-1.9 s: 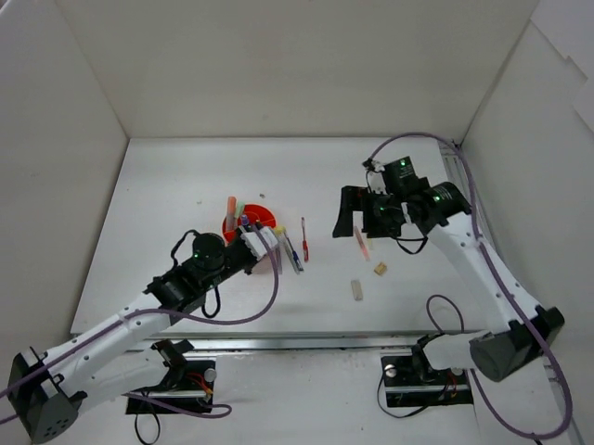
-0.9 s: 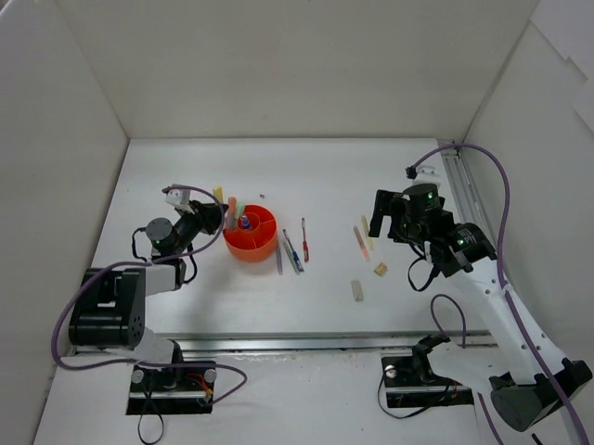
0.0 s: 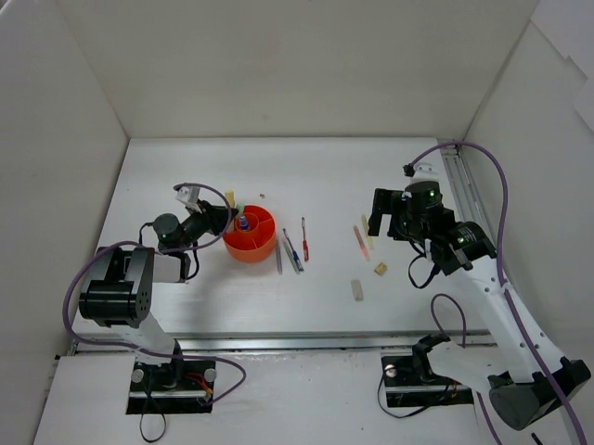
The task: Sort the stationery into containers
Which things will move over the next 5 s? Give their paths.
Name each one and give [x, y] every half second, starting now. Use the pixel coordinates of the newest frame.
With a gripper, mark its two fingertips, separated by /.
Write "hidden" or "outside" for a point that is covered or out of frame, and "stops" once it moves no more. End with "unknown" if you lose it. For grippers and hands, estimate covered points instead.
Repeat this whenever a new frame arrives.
slim pink highlighter: [361, 243] [361, 243] [361, 243] [361, 243] [361, 243] [359, 243] [347, 247] [325, 261] [309, 275] [305, 273] hidden
robot's left gripper: [236, 209]/[238, 210] [230, 208]/[239, 212] [189, 176]/[219, 183] [159, 221]/[192, 212] [147, 234]/[181, 221] [153, 233]/[186, 221] [174, 228]/[207, 225] [245, 238]/[263, 265] [293, 250]/[300, 284] [305, 252]/[309, 282] [308, 276]/[308, 277]
robot's right gripper: [370, 221]/[404, 223] [371, 222]/[405, 224] [370, 229]/[404, 232] [361, 240]/[393, 243] [344, 245]/[369, 246] [348, 253]/[363, 253] [352, 258]/[353, 258] [327, 276]/[328, 276] [313, 284]/[314, 285] [308, 282]/[309, 282] [306, 276]/[309, 277]

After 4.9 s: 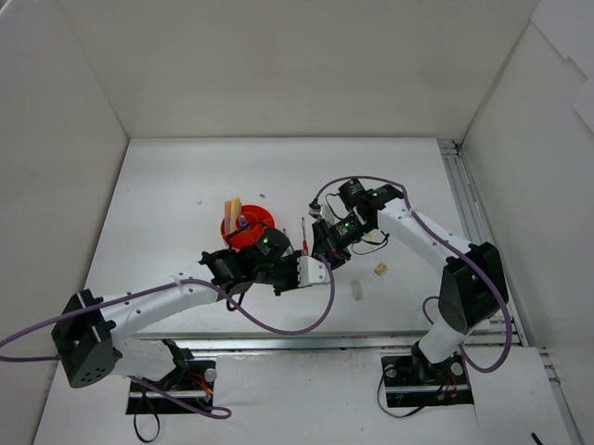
slim pink highlighter: hidden [293, 248] [245, 225] [241, 225] [250, 233] [256, 237] [260, 239] [264, 241] [267, 244] [270, 245] [248, 236]
robot's left gripper: [308, 279]/[308, 280] [293, 249]/[293, 251] [248, 214]/[250, 215] [255, 233]/[256, 234] [270, 240]/[271, 242] [270, 236]/[270, 237] [274, 235]/[275, 237] [268, 231]/[276, 240] [272, 234]/[274, 236] [272, 234]/[273, 236] [250, 221]/[252, 221]
robot's right gripper: [307, 278]/[308, 278] [308, 255]/[331, 259] [322, 247]/[347, 251] [306, 234]/[327, 224] [252, 221]/[270, 210] [240, 230]/[253, 221] [247, 229]/[249, 228] [255, 228]/[257, 226] [258, 230]/[260, 229] [255, 232]/[268, 222] [277, 211]/[310, 204]

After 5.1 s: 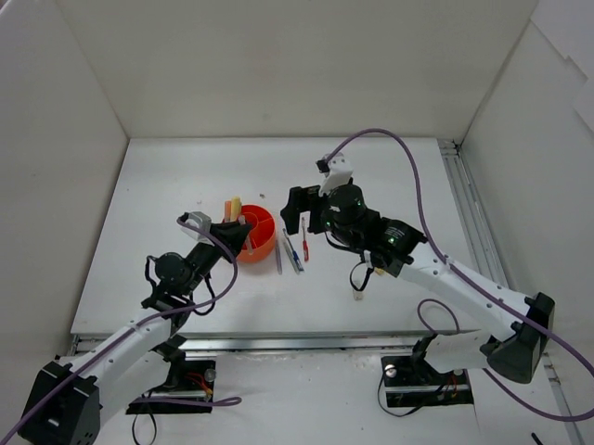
slim pink highlighter: [246, 235] [234, 228] [230, 226] [231, 232] [232, 242] stops
slim pale yellow highlighter: hidden hidden hidden hidden hidden [368, 233] [368, 233] [366, 233] [358, 241] [343, 256] [328, 271]
robot's left gripper: [248, 221]/[249, 222] [233, 216]/[235, 216] [237, 211]/[238, 211] [236, 219]/[239, 220] [212, 212]/[242, 221] [201, 210]/[233, 217] [208, 221]/[239, 228] [209, 219]/[240, 226] [227, 222]/[254, 240] [284, 241]/[294, 276] [308, 262]/[311, 294]
robot's right gripper: [282, 211]/[315, 204] [314, 215]/[346, 211] [323, 210]/[355, 208] [327, 213]/[359, 212] [335, 215]/[367, 216] [348, 236]/[378, 241] [354, 238]/[374, 242] [364, 244]/[365, 244] [351, 246]/[353, 246] [322, 285]/[323, 286] [320, 288]/[321, 289]

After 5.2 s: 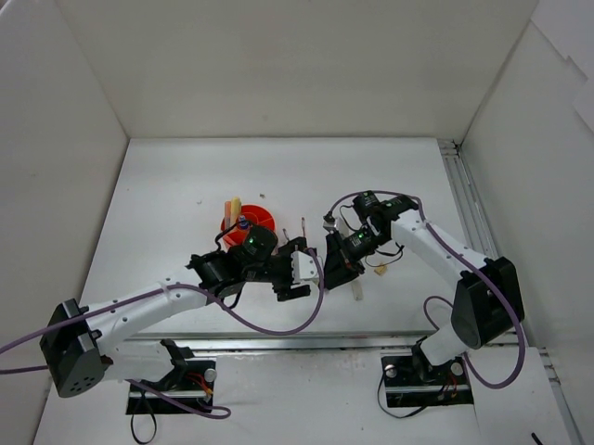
slim pale yellow highlighter: [322, 277] [316, 273] hidden [275, 242] [223, 218] [229, 220] [230, 219] [230, 217] [228, 211] stops
robot's left gripper: [310, 265]/[312, 288] [314, 274]/[315, 284] [314, 276]/[314, 278] [268, 235]/[270, 236] [227, 208]/[228, 209] [241, 214]/[243, 215] [239, 211]/[240, 212] [237, 208]/[238, 208] [231, 200]/[233, 201] stops
robot's right gripper: [320, 289]/[321, 290] [314, 287]/[315, 288] [310, 276]/[315, 278] [323, 241]/[348, 245] [340, 236]/[369, 240] [345, 233]/[375, 236] stops

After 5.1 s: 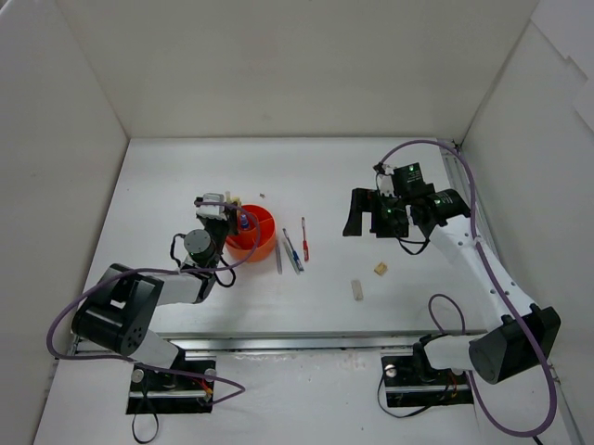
slim pale yellow highlighter: [229, 210] [230, 214] [232, 221] [233, 226] [233, 227] stops
robot's left gripper: [234, 201]/[235, 201] [236, 207]/[237, 207] [234, 211]/[239, 211] [216, 206]/[246, 208] [186, 191]/[217, 190] [186, 228]/[217, 222] [170, 243]/[200, 233] [162, 249]/[192, 237] [162, 249]/[193, 237] [173, 247]/[203, 238] [227, 236]/[253, 237]
robot's right gripper: [345, 233]/[374, 235] [344, 233]/[373, 235] [343, 233]/[372, 235] [345, 232]/[375, 234] [319, 247]/[351, 240] [281, 253]/[309, 244] [254, 275]/[281, 263] [264, 268]/[282, 262] [286, 266]/[287, 265] [291, 267]/[292, 267] [296, 272]/[297, 271]

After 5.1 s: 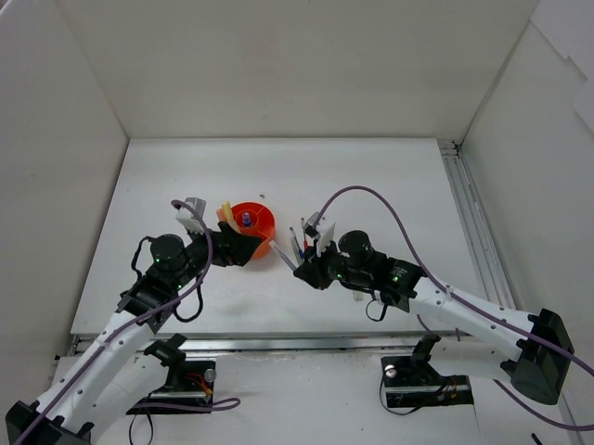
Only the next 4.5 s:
slim lilac highlighter: [283, 256] [281, 253] [278, 251] [273, 245] hidden hidden hidden hidden [249, 227] [249, 226]
robot's left gripper: [236, 235]/[260, 238] [267, 238]/[283, 245] [282, 242]/[283, 242] [276, 235]/[277, 236] [266, 220]/[267, 221] [261, 221]/[263, 221] [260, 211]/[262, 212] [257, 218]/[259, 219] [249, 217]/[251, 217] [257, 214]/[258, 215]
robot's right gripper: [295, 271]/[296, 270] [291, 264]/[292, 263] [286, 266]/[286, 265] [279, 266]/[303, 244] [312, 247]/[344, 234] [317, 249]/[350, 236] [318, 249]/[351, 236] [321, 246]/[354, 234] [327, 241]/[361, 230] [360, 213]/[397, 212]

